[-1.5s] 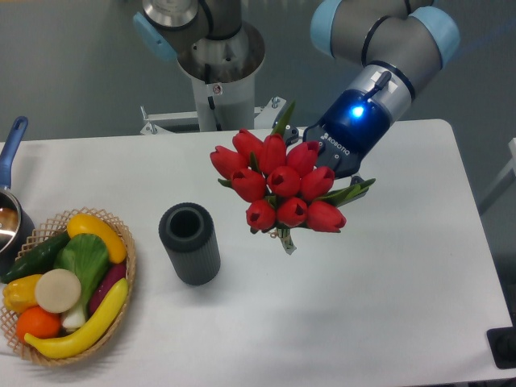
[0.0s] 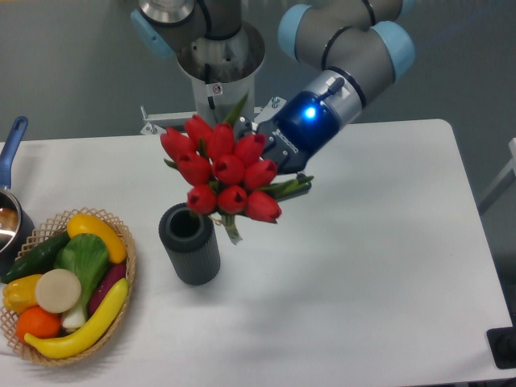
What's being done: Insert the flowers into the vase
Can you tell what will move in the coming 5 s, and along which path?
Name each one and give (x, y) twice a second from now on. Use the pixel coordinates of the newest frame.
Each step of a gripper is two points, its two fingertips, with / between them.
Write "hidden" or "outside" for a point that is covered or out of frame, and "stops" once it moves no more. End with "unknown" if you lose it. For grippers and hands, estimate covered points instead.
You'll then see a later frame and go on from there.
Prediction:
red tulip bouquet: (226, 172) (203, 166) (180, 161) (162, 159) (158, 170) (161, 181) (166, 190) (169, 199) (174, 206) (176, 208) (177, 209)
gripper: (232, 211)/(214, 192) (188, 183)/(171, 163) (179, 191)/(163, 171) (167, 195)/(153, 176) (167, 201)/(153, 183) (172, 213)/(159, 196) (177, 219)/(165, 202) (183, 225)/(168, 205) (197, 232)/(168, 192) (214, 230)/(183, 193) (274, 214)/(236, 185)

